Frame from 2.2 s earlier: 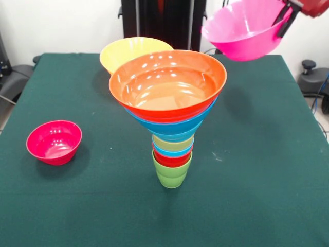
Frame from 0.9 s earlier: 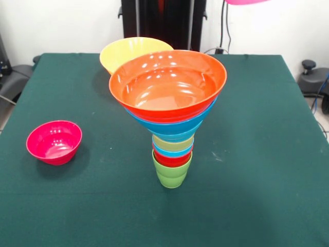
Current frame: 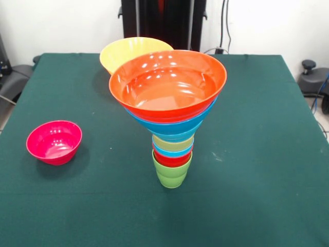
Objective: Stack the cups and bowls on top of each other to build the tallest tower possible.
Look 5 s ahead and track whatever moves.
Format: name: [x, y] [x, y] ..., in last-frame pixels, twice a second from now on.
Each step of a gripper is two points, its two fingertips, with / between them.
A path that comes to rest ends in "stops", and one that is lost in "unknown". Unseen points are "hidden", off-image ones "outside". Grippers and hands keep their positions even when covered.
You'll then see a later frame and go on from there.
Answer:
large pink bowl: hidden hidden hidden hidden hidden [234, 4] [231, 6] [231, 8] [226, 10] [210, 17] [194, 25]
gripper: outside outside outside outside outside outside outside outside outside outside [235, 21]/[235, 21]

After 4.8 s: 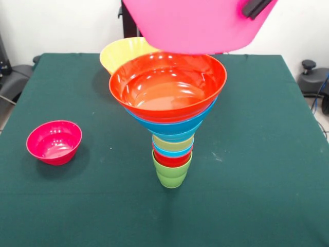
large pink bowl: [199, 22] [185, 30] [182, 33] [181, 35] [181, 38] [185, 42] [190, 45] [187, 39] [188, 35] [185, 36] [174, 36]
gripper: [242, 9]/[242, 9] [226, 35]/[226, 35] [224, 40]/[224, 40] [225, 42]/[225, 42] [222, 45]/[222, 45] [225, 53]/[225, 53] [233, 57]/[233, 57] [231, 42]/[231, 42] [231, 28]/[231, 28] [232, 35]/[232, 35] [215, 31]/[215, 31]

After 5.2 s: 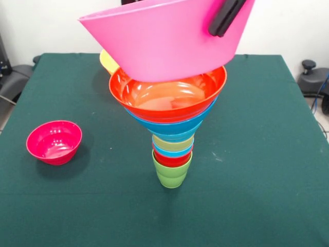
large pink bowl: [169, 35] [160, 35] [157, 34] [164, 34] [165, 35] [163, 36] [163, 35] [164, 33] [160, 30] [157, 28] [162, 26]
gripper: [208, 29]/[208, 29] [197, 30]/[197, 30] [194, 28]/[194, 28] [203, 29]/[203, 29] [205, 28]/[205, 28] [210, 33]/[210, 33] [209, 37]/[209, 37] [215, 36]/[215, 36] [214, 34]/[214, 34] [209, 32]/[209, 32] [217, 24]/[217, 24]

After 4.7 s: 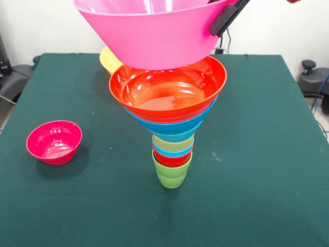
large pink bowl: [156, 28] [168, 26] [174, 28] [170, 30] [161, 31] [155, 30] [155, 30] [157, 30] [163, 36] [170, 40] [168, 42]
gripper: [210, 30]/[210, 30] [225, 22]/[225, 22] [239, 27]/[239, 27] [235, 30]/[235, 30] [219, 34]/[219, 34] [209, 35]/[209, 35] [211, 36]/[211, 36] [212, 37]/[212, 37] [220, 41]/[220, 41] [234, 45]/[234, 45] [228, 48]/[228, 48]

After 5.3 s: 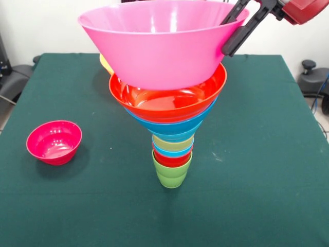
large pink bowl: [163, 43] [158, 49] [155, 45] [158, 43] [163, 45] [166, 46] [164, 50] stops
gripper: [223, 50]/[223, 50] [218, 56]/[218, 56] [215, 52]/[215, 52] [217, 52]/[217, 52] [221, 53]/[221, 53] [223, 55]/[223, 55] [221, 58]/[221, 58] stops

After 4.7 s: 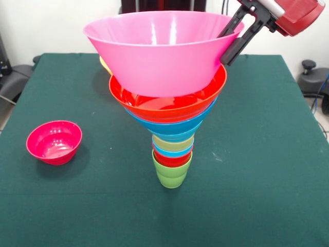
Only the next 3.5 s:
large pink bowl: [163, 52] [163, 52] [162, 52] [163, 53] [163, 56] [163, 59] [165, 61] [166, 61]
gripper: [222, 60]/[222, 60] [220, 60]/[220, 60] [219, 61]/[219, 61] [220, 61]/[220, 61] [221, 64]/[221, 64] [222, 66]/[222, 66] [225, 67]/[225, 67] [227, 67]/[227, 67]

